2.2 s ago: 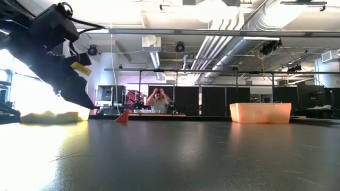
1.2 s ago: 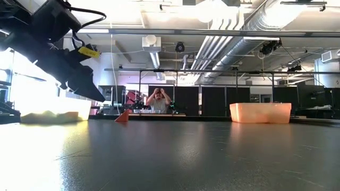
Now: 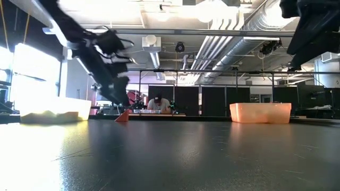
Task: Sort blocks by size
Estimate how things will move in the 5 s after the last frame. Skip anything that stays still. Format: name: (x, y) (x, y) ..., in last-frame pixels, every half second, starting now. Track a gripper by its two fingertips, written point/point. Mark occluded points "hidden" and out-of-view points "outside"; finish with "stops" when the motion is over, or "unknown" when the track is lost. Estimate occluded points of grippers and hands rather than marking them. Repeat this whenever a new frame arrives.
red triangular block: (123, 117) (123, 117) (132, 114) (154, 101) (170, 89) (179, 87) (209, 80) (255, 85) (255, 98) (267, 118) (267, 118)
left gripper: (130, 106)/(120, 104) (131, 122)/(122, 119) (137, 118)/(131, 117) (156, 107)/(151, 107) (169, 97)/(164, 99) (167, 99)/(162, 100) (158, 108)/(156, 109) (164, 102)/(162, 103) (164, 102)/(162, 103) (164, 101)/(161, 103) (126, 67)/(123, 69)
right gripper: (287, 53)/(291, 65) (287, 50)/(289, 64) (274, 58)/(276, 68) (229, 69)/(233, 74) (181, 76)/(185, 81) (173, 86)/(176, 89) (204, 77)/(208, 80) (250, 84)/(257, 82) (249, 96)/(259, 92) (246, 99)/(257, 96) (244, 71)/(253, 68)

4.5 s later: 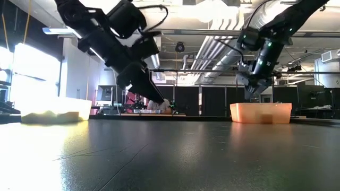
left gripper: (164, 101)/(161, 103) (126, 67)/(123, 69) (104, 53)/(103, 56) (93, 48)/(95, 54) (86, 40)/(92, 50) (84, 38)/(87, 45) (83, 39)/(82, 42) (86, 46)/(85, 49) stops
right gripper: (246, 99)/(257, 96) (244, 71)/(253, 68) (271, 30)/(256, 46) (280, 28)/(264, 45) (280, 33)/(263, 48) (278, 40)/(267, 49) (275, 47)/(271, 49) (269, 52)/(266, 54) (274, 39)/(272, 42) (270, 45)/(267, 47) (268, 46)/(266, 48)

